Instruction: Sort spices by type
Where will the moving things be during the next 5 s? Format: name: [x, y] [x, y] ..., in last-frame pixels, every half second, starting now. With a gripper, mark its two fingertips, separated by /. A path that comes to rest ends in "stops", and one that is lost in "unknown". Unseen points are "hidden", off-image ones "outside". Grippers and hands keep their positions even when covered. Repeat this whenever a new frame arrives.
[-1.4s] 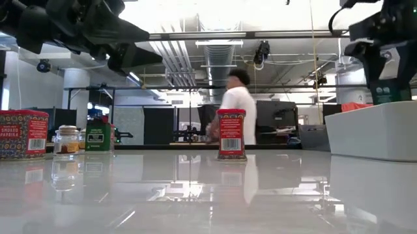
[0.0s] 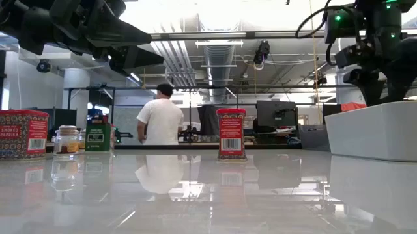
robot's left gripper: [163, 59]/[150, 41] [163, 58]/[150, 41] [163, 58]/[150, 41] [163, 58]/[150, 41] [163, 58]/[150, 41] [163, 57]/[151, 39] [167, 61]/[157, 39] [164, 70]/[150, 28] [45, 63]/[27, 5] outside outside
robot's right gripper: [395, 107]/[374, 111] [390, 113]/[370, 116] [387, 115]/[367, 117] [385, 115]/[364, 117] [385, 111]/[364, 114] [369, 103]/[351, 108] [334, 66]/[320, 75] [316, 33]/[301, 45] [285, 29]/[271, 41] [286, 2]/[260, 16] outside

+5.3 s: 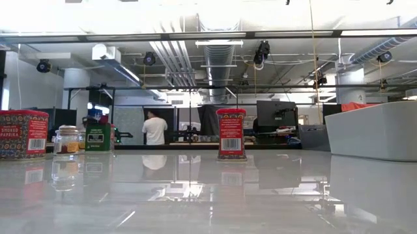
green spice tin: hidden hidden hidden hidden hidden hidden hidden hidden hidden [25, 100] [73, 112]
robot's left gripper: outside outside outside outside outside outside outside outside outside [49, 89]/[26, 75] [122, 104]/[110, 96]
robot's right gripper: outside outside outside/[326, 2] outside/[331, 3] outside/[343, 4] outside outside/[377, 14] outside/[380, 15] outside outside outside

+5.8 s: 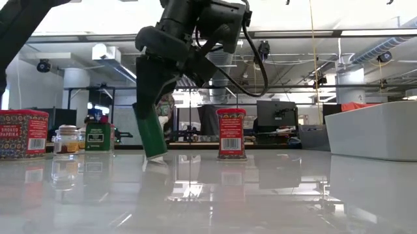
green spice tin: [150, 131] [155, 134] [156, 135] [156, 135] [156, 135] [156, 135] [156, 135] [159, 135] stops
robot's left gripper: [141, 120]/[138, 116] [151, 118]/[148, 112] [148, 72]/[138, 52] [121, 64]/[111, 41] [110, 77]/[101, 51] [117, 66]/[106, 39] [116, 80]/[104, 58] [117, 82]/[106, 60] [117, 82]/[106, 60] [116, 85]/[106, 65] [116, 86]/[107, 66]
robot's right gripper: outside outside outside [180, 25]/[189, 38] [146, 57]/[157, 69] [124, 42]/[137, 60] [142, 88]/[150, 97] [141, 102]/[148, 109] [143, 83]/[145, 92] [150, 105]/[148, 113] [156, 113]/[152, 116]

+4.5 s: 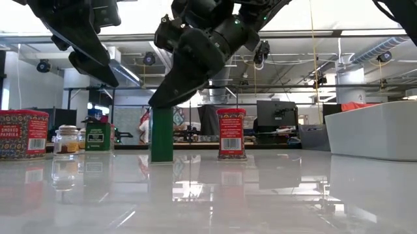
green spice tin: [161, 135] [161, 135] [162, 133] [183, 94] [236, 44] [292, 66] [348, 88] [382, 107] [382, 120] [382, 127] hidden
robot's left gripper: [116, 85]/[106, 65] [116, 86]/[107, 66] [117, 85]/[107, 66] [117, 76]/[106, 51] [122, 71]/[110, 44] [151, 34]/[134, 2] [160, 21]/outside [174, 26]/outside outside outside [138, 11]/outside
robot's right gripper: [150, 105]/[148, 113] [156, 113]/[152, 116] [156, 114]/[153, 116] [158, 72]/[153, 81] outside/[261, 14] [370, 37]/[349, 49] [390, 67]/[366, 74] [382, 87]/[363, 92] [392, 106]/[369, 108] [389, 111]/[366, 111] [389, 109]/[362, 109]

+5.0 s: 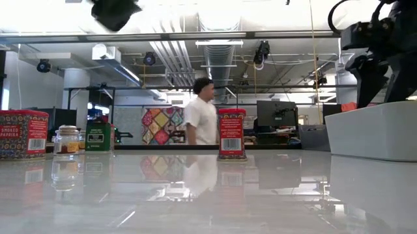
green spice tin: [98, 138] [98, 138] [98, 138] [98, 138] [98, 138] [98, 138] [98, 138] [125, 123] [152, 108] [179, 93] [178, 112]
robot's left gripper: [138, 11]/outside [102, 27]/outside [102, 68]/[114, 57] [90, 98]/[115, 99] [85, 118]/[110, 119] [89, 125]/[113, 126] [89, 129]/[113, 131] [91, 129]/[109, 131] [119, 107]/[133, 105] [175, 89]/[179, 85] [179, 104]/[174, 100]
robot's right gripper: [389, 109]/[362, 109] [358, 44]/[341, 57] [323, 19]/[310, 33] [349, 12]/[320, 29] outside/[333, 19] outside/[333, 20] outside/[334, 21] outside/[336, 21] [371, 4]/[333, 24] [361, 5]/[327, 24] outside/[304, 18]

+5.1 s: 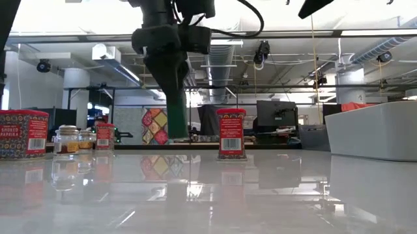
green spice tin: [177, 115] [188, 130] [187, 134] [186, 135] [186, 135] [186, 135] [186, 135] [186, 135] [186, 135] [187, 125] [216, 43]
robot's left gripper: [180, 106]/[174, 103] [190, 119]/[185, 117] [196, 116]/[191, 113] [196, 91]/[190, 83] [177, 55]/[169, 36] [153, 68]/[141, 49] [144, 81]/[133, 64] [145, 81]/[134, 64] [146, 80]/[135, 63] [146, 79]/[134, 62] [150, 76]/[140, 58]
robot's right gripper: outside/[302, 17] outside/[302, 17] [320, 14]/[297, 29] [262, 32]/[256, 43] [177, 49]/[184, 63] [168, 84]/[175, 90] [175, 107]/[180, 111] [180, 119]/[182, 121] [181, 121]/[183, 122] [181, 109]/[181, 113] [214, 26]/[209, 38]

